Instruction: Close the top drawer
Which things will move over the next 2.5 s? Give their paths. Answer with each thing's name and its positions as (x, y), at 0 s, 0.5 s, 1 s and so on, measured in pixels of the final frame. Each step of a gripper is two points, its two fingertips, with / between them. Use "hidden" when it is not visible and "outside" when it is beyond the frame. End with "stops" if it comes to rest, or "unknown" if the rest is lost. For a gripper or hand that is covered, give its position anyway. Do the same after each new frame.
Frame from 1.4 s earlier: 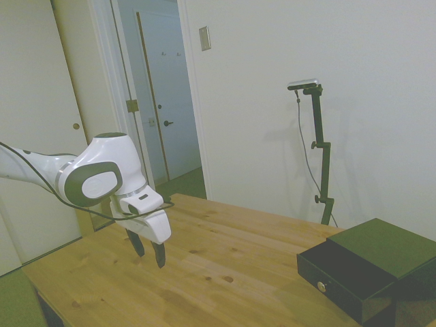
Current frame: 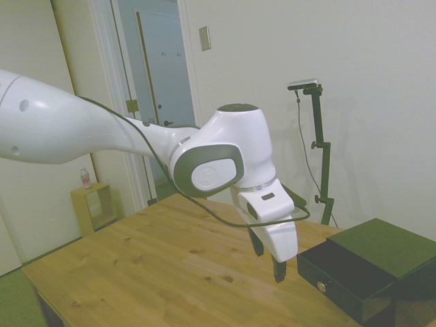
black drawer with gold knob: (347, 279) (347, 279) (347, 279) (348, 278) (352, 276) (360, 270)
gripper: (280, 277)/(262, 253) (290, 277)/(271, 253) (287, 274)/(275, 258) (294, 270)/(290, 265) (309, 263)/(309, 263) (328, 260)/(328, 260)

